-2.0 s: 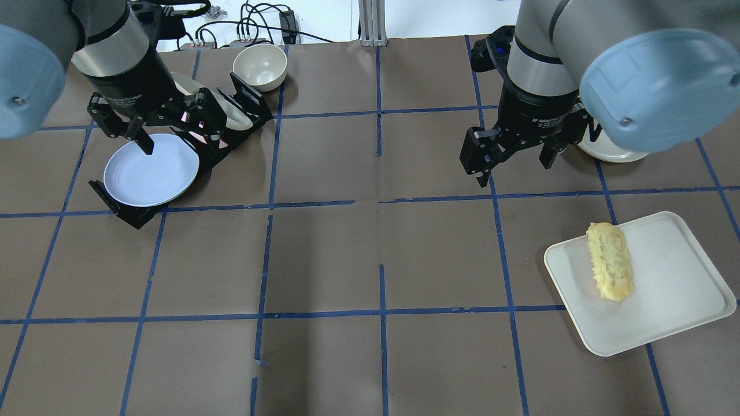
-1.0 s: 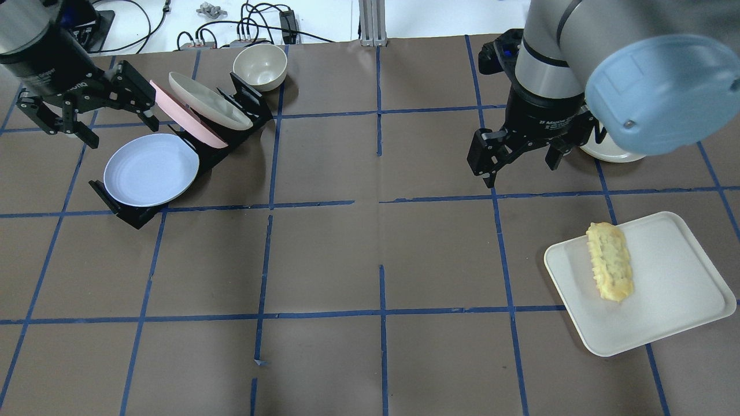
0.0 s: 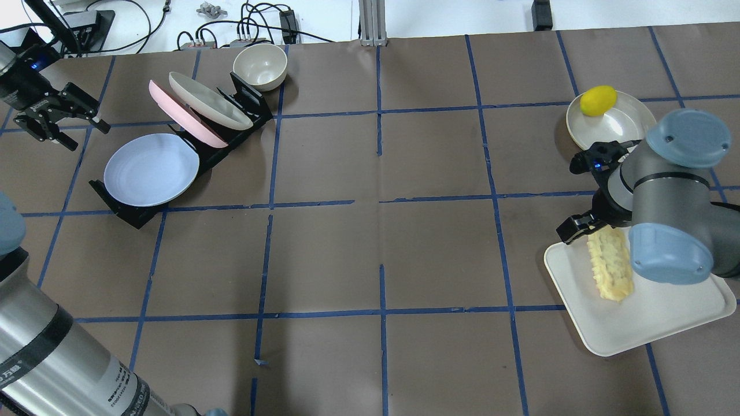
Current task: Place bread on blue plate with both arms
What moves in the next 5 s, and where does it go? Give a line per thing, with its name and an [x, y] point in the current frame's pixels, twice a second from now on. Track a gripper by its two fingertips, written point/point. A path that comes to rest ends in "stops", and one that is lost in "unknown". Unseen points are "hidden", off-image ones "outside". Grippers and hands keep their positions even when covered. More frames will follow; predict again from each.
blue plate: [151, 170] [151, 170] [151, 170] [149, 169] [132, 168] [202, 177] [271, 187] [327, 180] [377, 180] [390, 190] [390, 190]
yellow bread: [610, 261] [611, 262] [614, 270] [618, 241] [628, 208] [623, 208] [618, 208] [620, 208] [624, 207] [622, 207] [616, 206]
robot's left gripper: [77, 147]/[107, 131] [104, 164]/[128, 152] [119, 172]/[132, 165] [120, 167]/[124, 165] [97, 163]/[100, 161] [116, 191]/[120, 190] [220, 192]/[225, 190] [307, 175]/[311, 173] [340, 182]/[345, 180] [329, 185]/[342, 180] [275, 172]/[315, 162]
robot's right gripper: [567, 239]/[609, 225] [589, 255]/[627, 245] [595, 264]/[609, 261] [600, 232]/[608, 231] [603, 198]/[613, 197] [585, 196]/[595, 195] [588, 197]/[598, 196] [597, 196]/[607, 194] [599, 195]/[609, 193] [598, 196]/[608, 195] [578, 189]/[587, 187]

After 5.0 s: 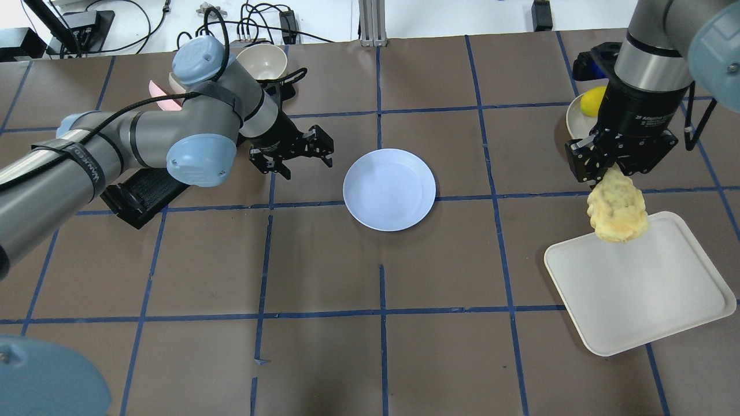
yellow bread: [616, 206] [521, 192] [422, 186] [390, 186] stops
robot's left gripper: [275, 172]/[315, 162] [198, 169]/[248, 166] [155, 175]/[212, 173] [143, 160]/[202, 158] [142, 155]/[201, 153] [141, 144]/[200, 141] [142, 136]/[202, 133] [148, 135]/[207, 130] stops
robot's right gripper: [578, 189]/[587, 187] [469, 183]/[478, 181] [404, 175]/[411, 173] [384, 175]/[392, 174] [381, 174]/[411, 166] [404, 148]/[446, 134] [491, 153]/[533, 136] [531, 189]/[584, 171] [492, 171]/[544, 154] stops

